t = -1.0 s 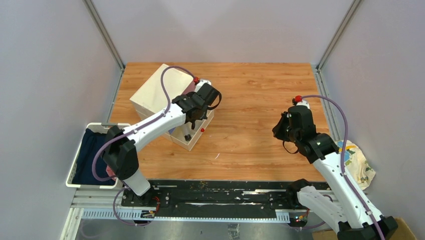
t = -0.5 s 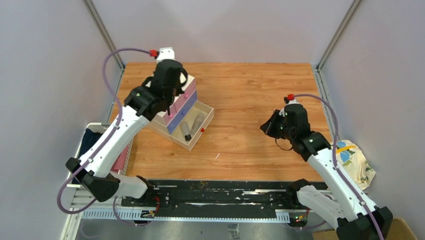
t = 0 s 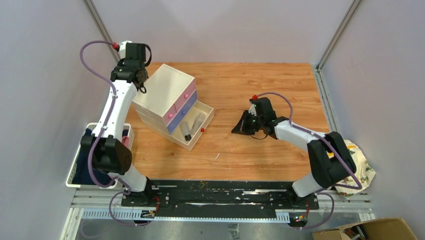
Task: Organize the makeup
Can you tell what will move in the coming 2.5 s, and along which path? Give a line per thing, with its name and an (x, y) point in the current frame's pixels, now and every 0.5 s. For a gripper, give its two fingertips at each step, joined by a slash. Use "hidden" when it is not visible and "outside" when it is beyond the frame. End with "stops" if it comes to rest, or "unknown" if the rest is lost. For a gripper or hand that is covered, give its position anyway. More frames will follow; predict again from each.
cream organizer with pink and purple drawers: (165, 100) (165, 100) (166, 102) (167, 105) (174, 112) (175, 112)
cream drawer with red knob: (191, 125) (191, 125) (179, 121) (174, 121) (181, 126) (181, 127)
makeup tube with black cap: (186, 131) (186, 131) (174, 128) hidden hidden hidden
pale gray makeup tube: (198, 122) (198, 122) (187, 119) hidden hidden hidden
robot's left gripper: (134, 78)/(134, 78) (137, 84)/(137, 84) (141, 81)/(142, 81) (142, 79)/(142, 79) (149, 83)/(151, 83) (129, 79)/(135, 77)
robot's right gripper: (232, 131)/(232, 131) (213, 119)/(213, 119) (193, 124)/(193, 124) (184, 126)/(184, 126) (201, 127)/(201, 127) (218, 116)/(218, 116)

